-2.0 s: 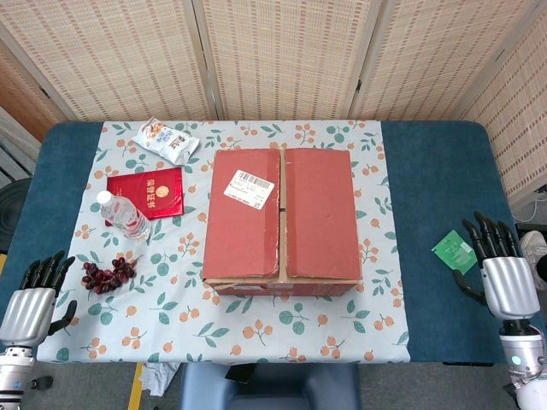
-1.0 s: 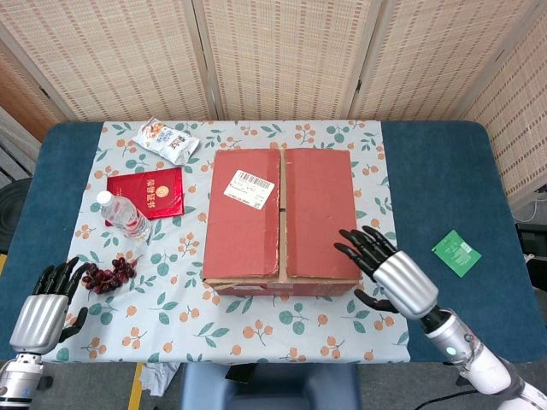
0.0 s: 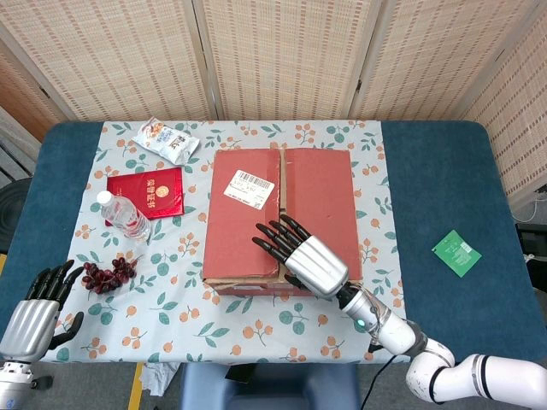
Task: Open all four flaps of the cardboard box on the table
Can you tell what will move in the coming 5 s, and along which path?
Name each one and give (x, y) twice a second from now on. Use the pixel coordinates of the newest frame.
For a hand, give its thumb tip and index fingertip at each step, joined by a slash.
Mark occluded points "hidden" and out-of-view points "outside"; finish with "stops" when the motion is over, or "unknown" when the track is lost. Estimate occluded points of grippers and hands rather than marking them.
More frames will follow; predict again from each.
red cardboard box: (281, 222) (281, 220) (308, 220) (299, 222) (293, 222) stops
left robot hand: (81, 313)/(82, 268) (83, 315)/(86, 270) (91, 317)/(98, 272) (121, 308)/(128, 264) (155, 300)/(155, 253) (194, 295)/(190, 244) (229, 293)/(230, 240) (249, 281)/(254, 231) (255, 278)/(259, 227) (257, 274)/(262, 220) (238, 264)/(246, 213)
right robot hand: (285, 277)/(254, 239) (315, 262)/(292, 221) (403, 273)/(405, 228) (431, 299)/(434, 250) (440, 312)/(445, 264) (457, 321)/(471, 273) (453, 326)/(466, 279) (455, 325)/(468, 275) (459, 323)/(473, 273) (462, 321)/(477, 272) (457, 322)/(472, 273)

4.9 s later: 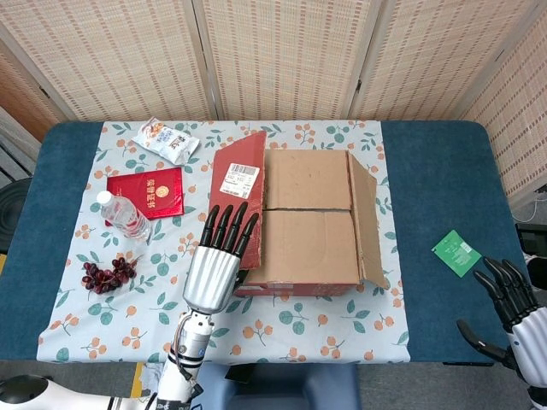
red cardboard box: (293, 220) (282, 218) (268, 222) (279, 223) (279, 223) (279, 223) (279, 223) (279, 223) (279, 217) (279, 206) (279, 223)
left robot hand: (249, 266)/(257, 214) (193, 256)/(202, 205) (139, 247)/(134, 203) (123, 254)/(111, 203) (94, 241)/(77, 191) (72, 232)/(51, 182) (66, 230)/(43, 179) (67, 227)/(43, 177) (63, 219)/(38, 168) (53, 210)/(27, 159) (49, 214)/(23, 163)
right robot hand: (459, 322)/(475, 272) (448, 324)/(458, 274) (424, 308)/(426, 258) (380, 268)/(365, 217) (337, 236)/(317, 189) (311, 214)/(287, 172) (306, 208)/(286, 162) (304, 187)/(287, 132) (307, 136)/(291, 82) (311, 102)/(302, 44) (300, 131)/(290, 77)

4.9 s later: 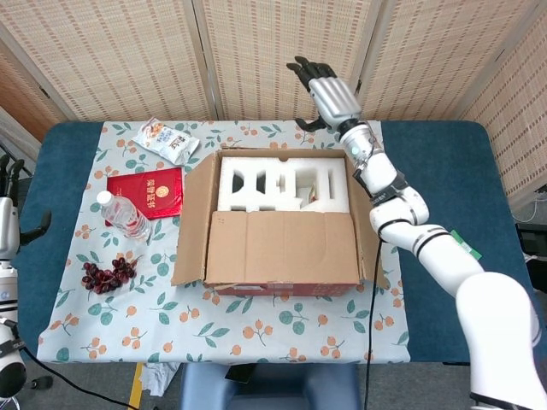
red cardboard box: (279, 223) (279, 223) (279, 223) (279, 223) (279, 223) (279, 223) (280, 235) (280, 244) (279, 240) stops
left robot hand: (48, 212)/(21, 161) (55, 222)/(30, 171) (60, 230)/(37, 179) (58, 230)/(35, 179) (60, 228)/(39, 179) (70, 225)/(50, 176) (81, 221)/(60, 174) (90, 229)/(72, 182) (92, 254)/(79, 209) (89, 266)/(77, 220) (86, 265)/(74, 218)
right robot hand: (297, 120)/(287, 65) (314, 177)/(301, 124) (328, 224)/(311, 173) (324, 230)/(308, 182) (325, 236)/(306, 185) (332, 251)/(309, 192) (348, 301)/(315, 234) (364, 329)/(327, 267) (372, 308)/(341, 259) (401, 284)/(388, 238) (428, 274)/(429, 225)

